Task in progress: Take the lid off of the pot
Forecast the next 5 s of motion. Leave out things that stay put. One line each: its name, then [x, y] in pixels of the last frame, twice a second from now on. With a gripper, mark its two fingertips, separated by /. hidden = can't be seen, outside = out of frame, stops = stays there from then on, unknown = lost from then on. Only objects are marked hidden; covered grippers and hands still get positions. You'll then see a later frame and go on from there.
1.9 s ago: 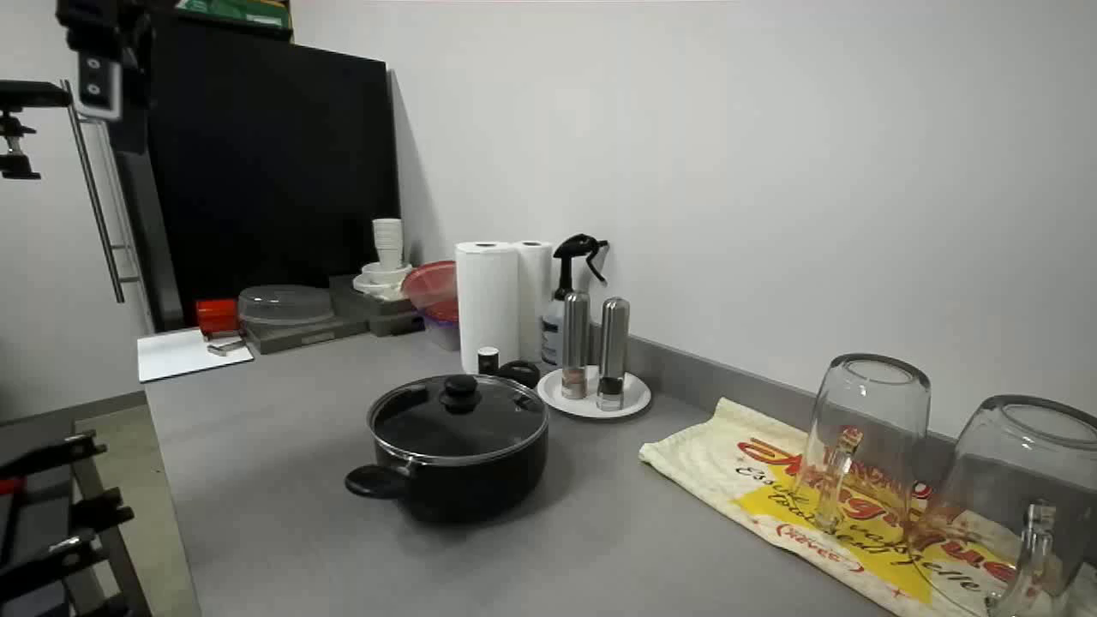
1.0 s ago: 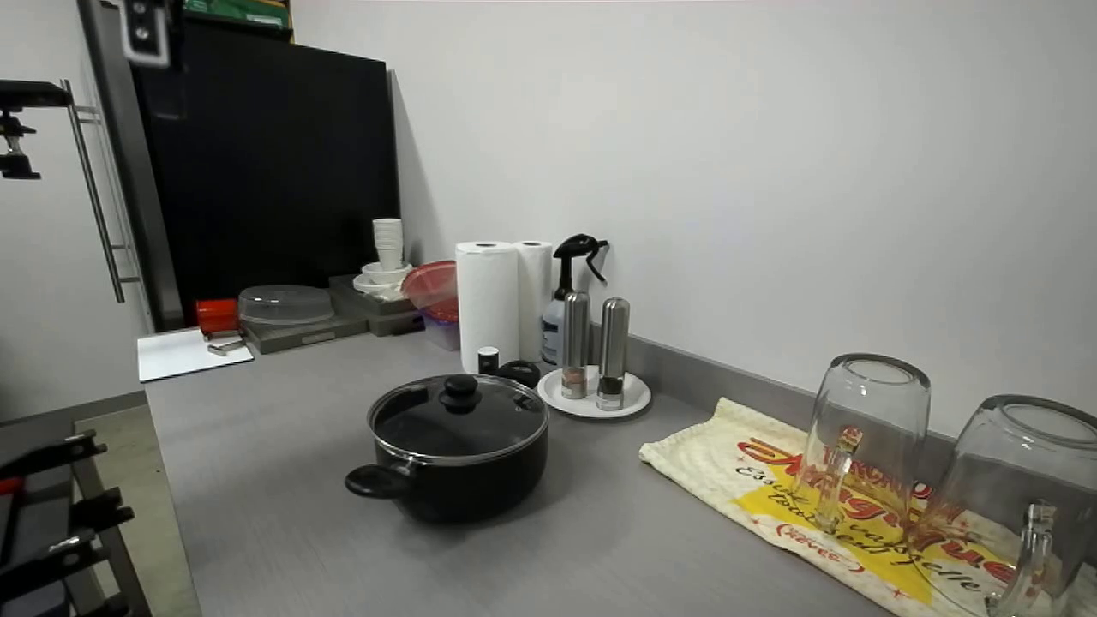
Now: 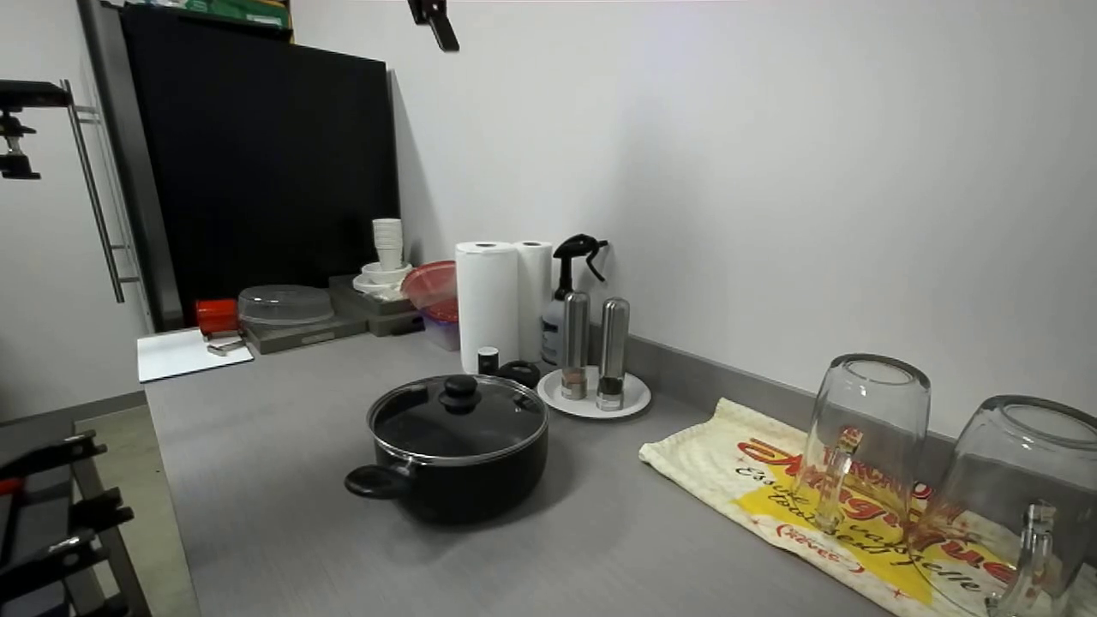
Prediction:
gripper: [500, 0]/[461, 53] [512, 210]/[467, 223] [463, 329]/[418, 327] [457, 386]/[417, 381] [480, 363]/[442, 362] [472, 365]/[434, 361] [464, 370]/[426, 363] [460, 380]/[422, 373] [467, 385]/[429, 378] [480, 376]/[442, 370] [481, 386]/[443, 380]

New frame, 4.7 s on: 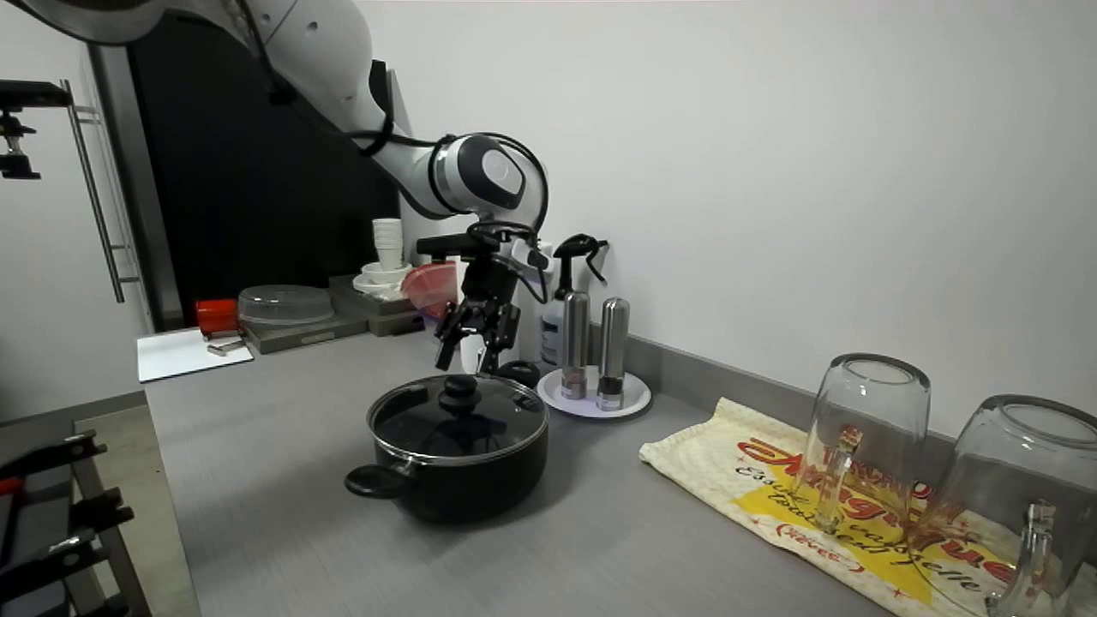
glass lid with black knob: [458, 416] [458, 417] [460, 412] [479, 366] [497, 320] [468, 240] [420, 230] [382, 278] [346, 334] [318, 380] [320, 384]
gripper: [482, 379]/[443, 373] [477, 390]/[444, 384] [468, 392]/[448, 389] [477, 382]/[457, 379] [506, 291]/[484, 294] [477, 209]/[455, 219] [428, 199]/[406, 210] [396, 260]/[373, 269] [359, 326]/[335, 333] [335, 355]/[310, 361] [336, 352]/[312, 357]

